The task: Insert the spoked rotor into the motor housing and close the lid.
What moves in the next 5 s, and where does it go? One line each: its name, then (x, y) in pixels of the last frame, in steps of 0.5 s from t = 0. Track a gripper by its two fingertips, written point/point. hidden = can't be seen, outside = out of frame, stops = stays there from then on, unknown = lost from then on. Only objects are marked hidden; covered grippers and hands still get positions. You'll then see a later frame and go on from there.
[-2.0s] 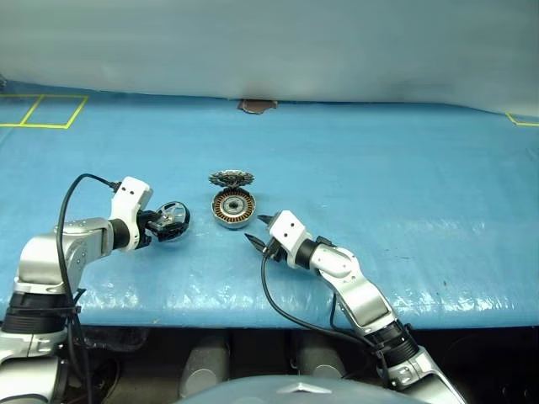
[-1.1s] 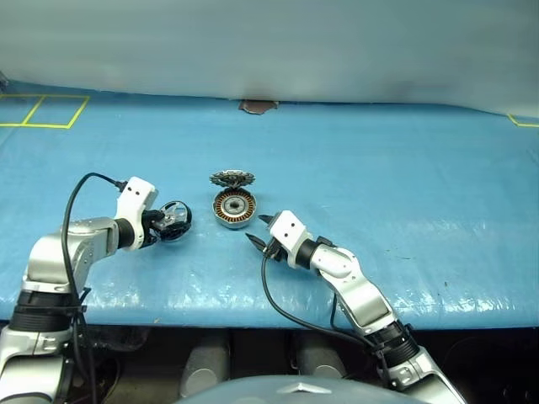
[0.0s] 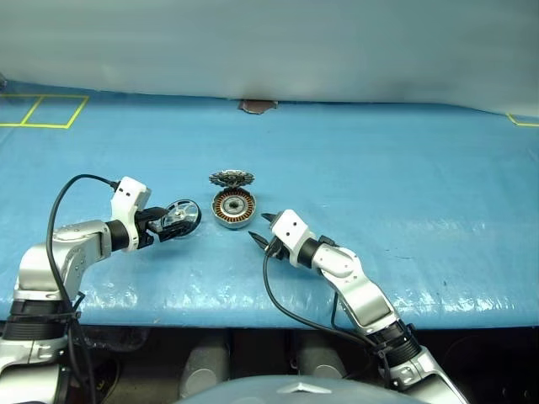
spoked rotor: (181, 218) (184, 216) (184, 216) (183, 216) (185, 217) (188, 219) (200, 217) (214, 205) (223, 201) (226, 198) (227, 197)
left gripper: (170, 210)/(194, 224) (175, 206)/(192, 214) (180, 205)/(189, 210) (180, 207)/(193, 216) (180, 210)/(192, 218) (183, 215)/(194, 221) (195, 214)/(203, 219) (210, 200)/(216, 208) (221, 195)/(225, 204) (224, 192)/(228, 201) (225, 189)/(229, 200)

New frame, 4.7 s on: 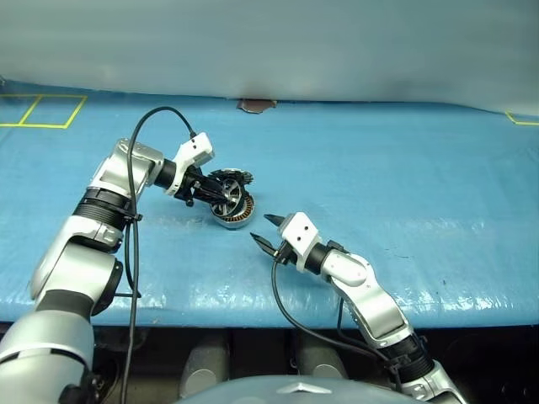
left gripper: (225, 192)/(229, 200) (226, 188)/(230, 200) (226, 183)/(230, 200) (225, 178)/(230, 196) (221, 179)/(227, 198) (215, 184)/(223, 203) (211, 189)/(220, 209) (206, 194)/(217, 215) (204, 198)/(216, 218) stops
right gripper: (263, 215)/(249, 232) (264, 215)/(250, 232) (265, 214)/(251, 231) (265, 214)/(251, 231) (266, 212)/(251, 228) (265, 203)/(251, 219) (252, 201)/(243, 211) (240, 198)/(234, 204) (230, 199)/(226, 201) (222, 205)/(219, 208) (221, 208)/(217, 211)

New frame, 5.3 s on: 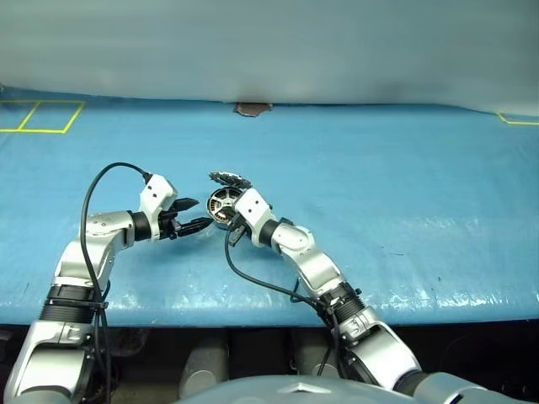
left gripper: (200, 202)/(214, 220) (197, 201)/(211, 219) (194, 201)/(209, 219) (193, 201)/(207, 219) (192, 200)/(207, 218) (194, 200)/(209, 217) (193, 201)/(208, 219) (194, 204)/(208, 220) (199, 218)/(211, 225) (194, 207)/(201, 223) (191, 189)/(191, 223)
right gripper: (224, 207)/(221, 210) (225, 199)/(222, 202) (227, 192)/(223, 194) (226, 189)/(223, 192) (224, 190)/(221, 193) (224, 195)/(221, 198) (223, 196)/(219, 199) (225, 201)/(221, 204) (225, 192)/(221, 195) (243, 189)/(240, 192) (264, 183)/(261, 186)

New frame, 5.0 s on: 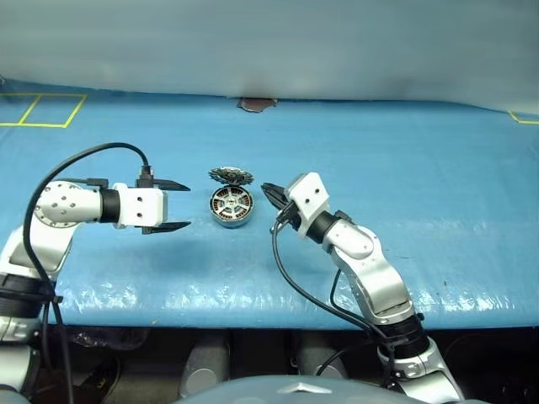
round metal motor lid: (231, 176) (228, 176) (228, 176) (226, 176) (224, 176) (222, 179) (220, 194) (221, 200) (223, 205) (222, 205) (219, 208)
left gripper: (191, 189)/(191, 223) (183, 194)/(172, 222) (182, 199)/(169, 227) (174, 211)/(172, 237) (165, 226)/(176, 250) (176, 232)/(189, 256) (179, 232)/(191, 256) (177, 230)/(190, 253) (174, 226)/(188, 249) (177, 222)/(191, 246) (175, 227)/(189, 250)
right gripper: (264, 183)/(261, 186) (270, 178)/(267, 181) (272, 178)/(269, 180) (268, 168)/(265, 171) (262, 157)/(259, 159) (221, 159)/(218, 162) (215, 185)/(211, 188) (218, 194)/(215, 197) (222, 201)/(219, 204) (223, 195)/(220, 199) (221, 200)/(218, 203)

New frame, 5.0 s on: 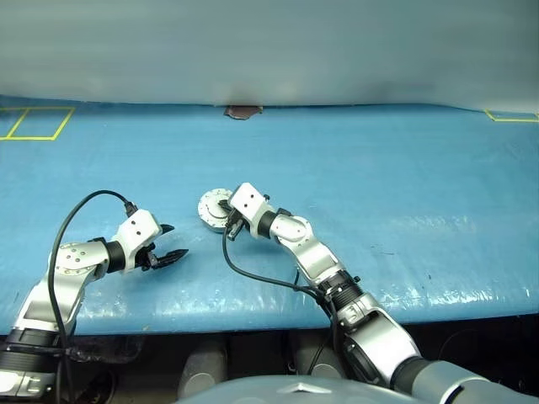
left gripper: (175, 227)/(189, 250) (178, 224)/(192, 247) (180, 221)/(194, 243) (179, 223)/(193, 245) (180, 225)/(193, 248) (180, 226)/(194, 248) (179, 225)/(193, 246) (177, 224)/(192, 245) (178, 225)/(193, 246) (178, 227)/(193, 248) (179, 223)/(192, 238)
right gripper: (221, 200)/(218, 203) (224, 198)/(220, 200) (224, 195)/(219, 199) (223, 194)/(211, 207) (228, 193)/(210, 212) (230, 190)/(209, 213) (230, 190)/(209, 214) (228, 191)/(208, 213) (227, 192)/(209, 212) (225, 193)/(207, 213) (223, 196)/(205, 214)

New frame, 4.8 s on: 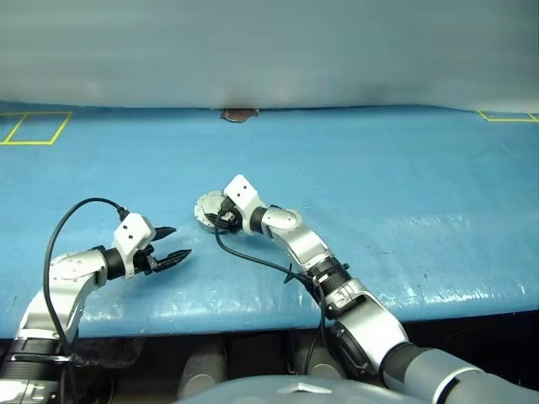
round metal motor lid: (215, 209) (216, 210) (217, 209) (219, 208) stops
left gripper: (177, 229)/(192, 250) (183, 215)/(193, 221) (187, 213)/(196, 217) (192, 212)/(199, 214) (196, 208)/(203, 208) (199, 207)/(206, 207) stops
right gripper: (222, 195)/(205, 214) (223, 196)/(205, 215) (225, 196)/(207, 215) (227, 195)/(209, 215) (230, 196)/(211, 215) (236, 197)/(216, 217) (242, 197)/(220, 219) (247, 193)/(225, 208) (246, 196)/(231, 205) (244, 198)/(236, 203) (240, 200)/(235, 203)

